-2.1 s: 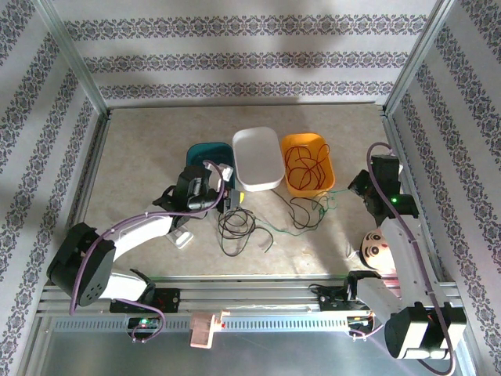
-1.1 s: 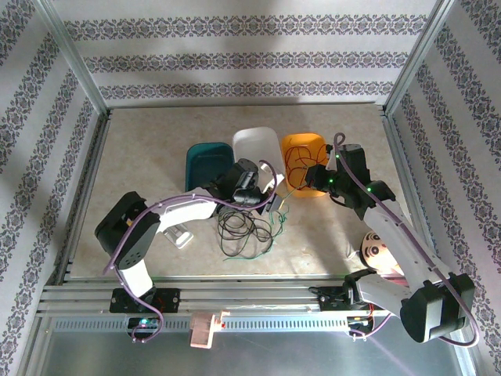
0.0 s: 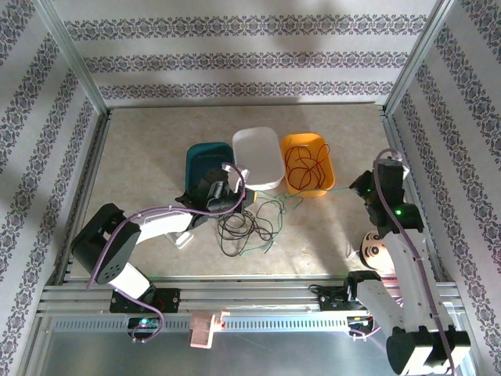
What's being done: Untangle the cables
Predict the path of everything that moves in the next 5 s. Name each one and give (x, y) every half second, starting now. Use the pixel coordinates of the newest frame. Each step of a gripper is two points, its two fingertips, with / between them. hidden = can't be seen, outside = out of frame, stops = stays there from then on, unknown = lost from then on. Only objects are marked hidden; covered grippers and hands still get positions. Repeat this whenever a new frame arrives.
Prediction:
green cable: (303, 197) (318, 192) (387, 161) (325, 148) (267, 151) (257, 160) (254, 165) (256, 166) (260, 166) stops
green cable: (270, 219) (263, 219) (249, 227) (249, 226) (249, 226) (249, 226) (249, 226) (250, 226) (251, 225) stops
robot's left gripper: (255, 193)/(255, 193) (241, 199)/(241, 199) (225, 211)/(225, 211) (229, 206)/(229, 206) (231, 207)/(231, 207) (231, 207)/(231, 207) (232, 207)/(232, 207) (234, 204)/(234, 204) (236, 202)/(236, 202) (236, 202)/(236, 202) (239, 198)/(239, 198)
robot's right gripper: (367, 180)/(367, 180) (388, 181)/(388, 181) (414, 170)/(414, 170) (358, 123)/(359, 124) (294, 122)/(295, 122) (281, 130)/(282, 130) (274, 142)/(274, 142) (270, 151)/(270, 151) (263, 155)/(270, 153) (263, 136)/(278, 133) (269, 157)/(283, 154)

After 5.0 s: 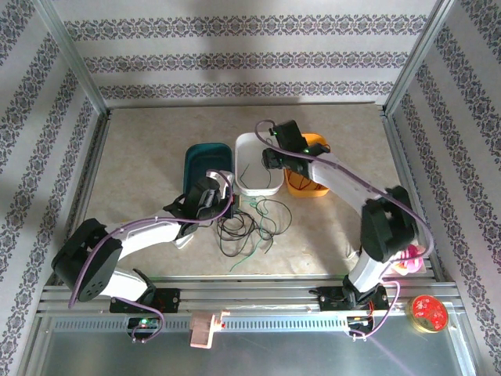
green cable: (253, 222) (254, 217) (256, 213) (257, 215) (258, 215) (260, 215) (265, 208) (274, 202) (276, 204) (290, 196) (304, 188)
black cable: (272, 220) (272, 222) (272, 222) (272, 222) (272, 221) (272, 220) (268, 201) (279, 194) (276, 197) (270, 200) (263, 203)
robot's left gripper: (239, 198)/(239, 198) (241, 186)/(241, 186) (247, 163)/(247, 163) (239, 157)/(260, 157) (211, 176)/(233, 175) (211, 178)/(233, 176) (223, 181)/(245, 182) (242, 184)/(261, 189) (266, 188)/(279, 195) (279, 188)/(279, 188) (263, 197)/(263, 197)
robot's right gripper: (269, 157)/(283, 154) (262, 206)/(274, 202) (294, 183)/(308, 184) (265, 216)/(275, 211) (256, 224)/(261, 221) (256, 224)/(260, 222) (265, 209)/(266, 208) (286, 195)/(286, 195) (284, 200)/(284, 200) (294, 197)/(295, 197) (340, 190)/(340, 190)

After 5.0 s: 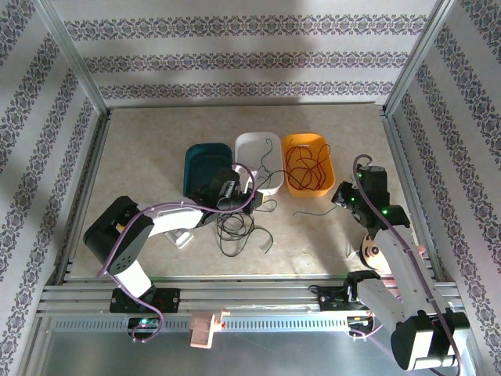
green cable: (304, 188) (288, 176) (272, 164) (267, 164) (264, 167) (261, 170) stops
black cable: (263, 203) (257, 200) (251, 196) (238, 188) (223, 178) (208, 168) (195, 156) (202, 159) (208, 166) (210, 174) (210, 174)
robot's left gripper: (263, 197)/(263, 197) (257, 205)/(257, 205) (247, 189)/(247, 189) (234, 188)/(234, 188) (233, 188)/(233, 188) (216, 167)/(217, 167) (192, 150)/(193, 150) (212, 144)/(212, 144) (213, 151)/(213, 151) (198, 154)/(222, 155) (212, 193)/(234, 201)
robot's right gripper: (340, 190)/(341, 190) (346, 177)/(346, 177) (302, 134)/(303, 134) (261, 152)/(262, 152) (267, 145)/(282, 144) (283, 159)/(298, 158) (286, 164)/(301, 164) (288, 163)/(303, 163) (289, 165)/(304, 165) (283, 173)/(297, 172) (256, 204)/(268, 199)

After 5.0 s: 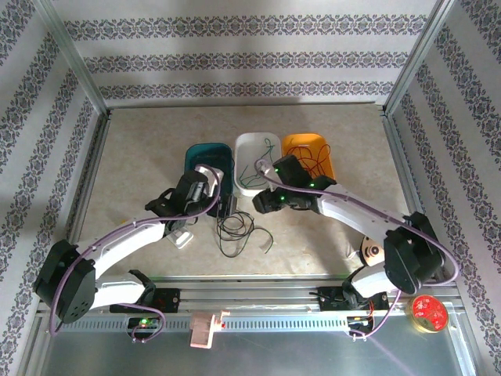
black cable: (235, 222) (234, 222) (242, 208) (258, 172) (243, 172) (228, 173) (213, 173) stops
black cable: (236, 226) (235, 226) (243, 217) (266, 208) (266, 210) (267, 211) (267, 212) (267, 212) (267, 214) (274, 183) (242, 178)
black cable: (244, 237) (244, 237) (246, 237) (254, 229) (255, 229) (255, 229) (255, 229) (255, 229) (255, 230) (265, 234) (266, 235)
robot's left gripper: (212, 193)/(234, 200) (208, 199)/(230, 208) (210, 205)/(232, 215) (220, 206)/(240, 216) (176, 191)/(204, 188) (152, 191)/(180, 181) (213, 191)/(238, 197) (251, 202)/(268, 212) (265, 210)/(266, 211) (272, 179)/(272, 179) (238, 147)/(238, 147)
robot's right gripper: (256, 203)/(268, 198) (238, 226)/(245, 222) (252, 208)/(252, 208) (273, 174)/(273, 174) (255, 156)/(255, 156) (220, 161)/(226, 159) (258, 160)/(271, 158) (300, 167)/(314, 169) (301, 166)/(315, 168) (309, 166)/(323, 169) (310, 166)/(323, 169)

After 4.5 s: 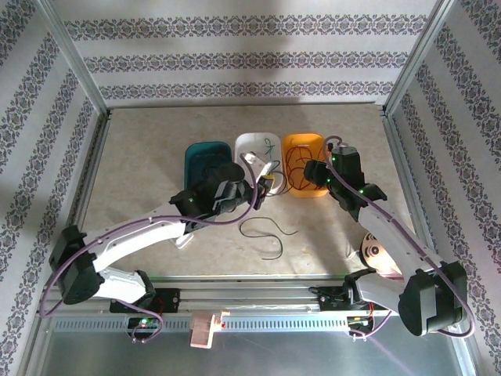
black cable: (274, 183) (242, 178) (211, 173) (208, 179) stops
black cable: (265, 234) (266, 235) (266, 235) (266, 235) (267, 235) (269, 233) (270, 212) (249, 162) (210, 149) (209, 159) (208, 168)
robot's left gripper: (272, 178)/(272, 178) (237, 146)/(237, 147) (201, 150)/(226, 154) (242, 196)/(263, 214) (240, 208)/(257, 221) (254, 220)/(254, 220) (257, 204)/(257, 204) (220, 148)/(220, 148) (194, 155)/(194, 155) (175, 164)/(204, 164) (136, 175)/(166, 171)
robot's right gripper: (309, 166)/(323, 169) (310, 166)/(323, 169) (293, 175)/(306, 176) (305, 172)/(319, 174) (308, 175)/(321, 177) (310, 176)/(323, 178) (316, 174)/(330, 177) (315, 175)/(328, 178) (312, 171)/(325, 174) (313, 172)/(327, 175) (337, 174)/(365, 181)

